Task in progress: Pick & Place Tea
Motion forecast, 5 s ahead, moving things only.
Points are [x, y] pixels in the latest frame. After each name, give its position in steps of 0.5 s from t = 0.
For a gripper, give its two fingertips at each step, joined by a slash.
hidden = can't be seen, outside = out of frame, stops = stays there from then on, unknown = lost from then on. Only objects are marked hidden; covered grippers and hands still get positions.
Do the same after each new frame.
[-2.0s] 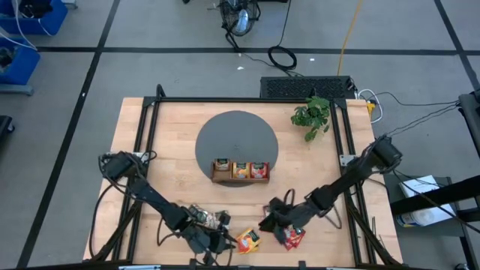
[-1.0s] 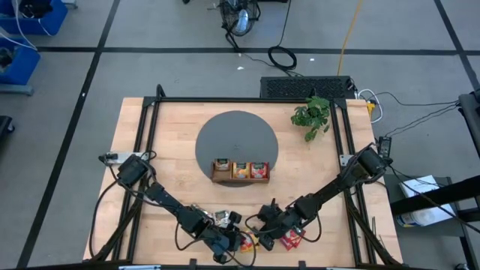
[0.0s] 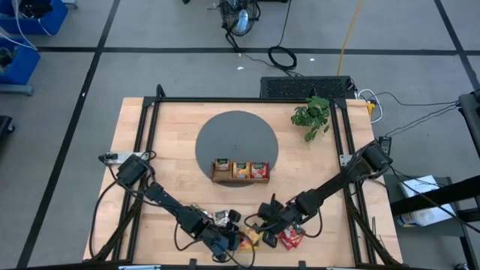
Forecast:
yellow tea packet: [251, 237] [252, 221] [248, 193] [244, 170] stops
robot's left gripper: [245, 236]/[244, 241] [241, 236]/[240, 240] [237, 231]/[236, 235] [213, 208]/[213, 212] [200, 201]/[201, 205] [203, 196]/[204, 200] [205, 192]/[206, 196] [206, 191]/[207, 195] [206, 191]/[207, 195] [204, 196]/[205, 200] [202, 199]/[204, 203]
robot's right gripper: [260, 230]/[260, 230] [261, 221]/[261, 221] [254, 182]/[254, 182] [250, 164]/[250, 164] [245, 163]/[245, 163] [245, 161]/[245, 161] [248, 165]/[248, 165] [245, 164]/[245, 164] [245, 160]/[245, 160] [239, 187]/[239, 187] [241, 231]/[241, 231]

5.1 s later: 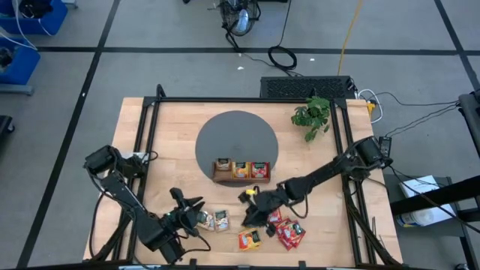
robot's left gripper: [204, 196]/[206, 200] [217, 201]/[218, 206] [212, 253]/[210, 258] [223, 251]/[220, 255] [206, 224]/[204, 229] [205, 229]/[204, 234] [203, 228]/[203, 232] [211, 225]/[211, 229] [220, 229]/[220, 234] [221, 227]/[222, 232] [222, 222]/[222, 227]
robot's right gripper: [240, 224]/[240, 224] [238, 212]/[238, 212] [236, 213]/[236, 213] [238, 216]/[238, 216] [236, 211]/[236, 211] [220, 218]/[220, 218] [213, 218]/[212, 216] [220, 218]/[217, 212] [223, 214]/[220, 209] stops

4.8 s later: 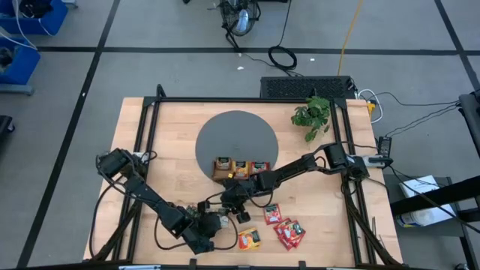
white and green tea packet: [221, 220] [223, 218] [224, 217] [225, 217] [226, 215] [225, 210] [225, 204] [224, 193] [223, 173] [223, 162] [223, 165]
robot's left gripper: [221, 224]/[221, 228] [221, 222]/[222, 226] [221, 223]/[221, 227] [221, 223]/[221, 227] [222, 222]/[222, 226] [222, 221]/[223, 225] [219, 229]/[219, 234] [211, 230]/[211, 235] [208, 226]/[209, 231] [210, 225]/[210, 230] [212, 223]/[212, 228]
robot's right gripper: [224, 212]/[222, 206] [225, 211]/[224, 205] [230, 208]/[229, 202] [232, 211]/[231, 205] [236, 217]/[235, 212] [241, 212]/[241, 212] [239, 208]/[239, 208] [230, 170]/[230, 170] [225, 159]/[225, 159] stops

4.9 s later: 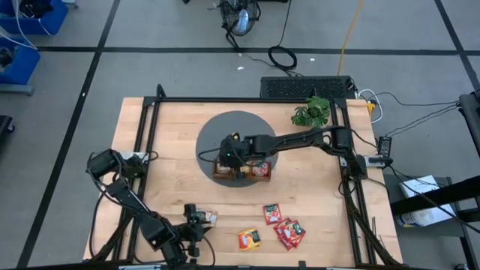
robot's left gripper: [212, 223]/[212, 228] [211, 224]/[212, 228] [211, 225]/[211, 230] [218, 233]/[218, 238] [243, 233]/[241, 238] [271, 244]/[269, 249] [289, 240]/[288, 245] [289, 238]/[287, 243] [290, 238]/[288, 242] [290, 232]/[288, 236] [291, 228]/[290, 232]
robot's right gripper: [226, 161]/[226, 160] [224, 159]/[224, 153] [245, 155]/[245, 151] [276, 185]/[276, 184] [293, 203]/[293, 203] [304, 218]/[304, 218] [300, 221]/[300, 220] [300, 222]/[301, 217] [301, 225]/[302, 220] [298, 228]/[299, 223] [296, 231]/[297, 226]

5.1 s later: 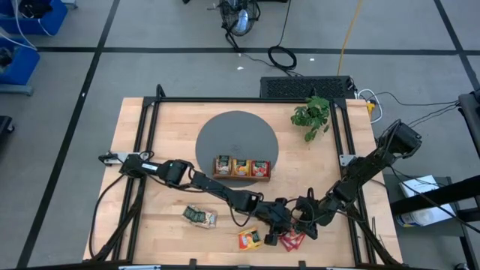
red tea packet: [294, 231] [294, 231] [293, 231] [291, 227] [284, 205] [270, 173] [262, 170] stops
robot's left gripper: [292, 227]/[291, 231] [293, 226]/[292, 231] [293, 227]/[292, 231] [269, 230]/[268, 235] [250, 222]/[250, 227] [241, 220]/[241, 224] [237, 219]/[237, 223] [238, 221]/[237, 225] stops
robot's right gripper: [296, 231]/[297, 226] [297, 230]/[297, 228] [297, 227]/[297, 226] [294, 222]/[294, 222] [285, 201]/[285, 201] [274, 167]/[274, 167] [260, 163]/[260, 163] [264, 158]/[264, 158] [262, 161]/[262, 161] [259, 165]/[258, 161] [256, 161]/[255, 153]

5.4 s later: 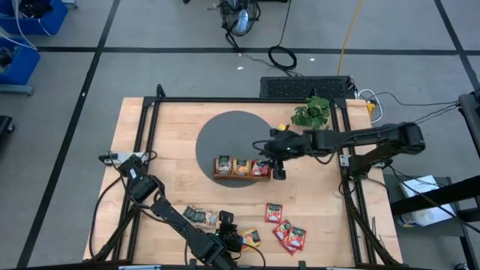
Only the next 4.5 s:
robot's left gripper: [237, 225]/[237, 229] [238, 223]/[238, 227] [239, 224]/[239, 228] [239, 224]/[239, 228] [240, 223]/[239, 227] [239, 223]/[239, 227] [238, 224]/[238, 228] [239, 224]/[238, 228] [231, 216]/[230, 220] [230, 248]/[229, 254]
robot's right gripper: [259, 162]/[259, 155] [262, 162]/[261, 153] [259, 165]/[258, 157] [259, 170]/[259, 167] [261, 164]/[261, 164] [259, 168]/[259, 168] [259, 168]/[257, 162] [257, 163]/[256, 153] [276, 157]/[276, 147] [277, 187]/[277, 187]

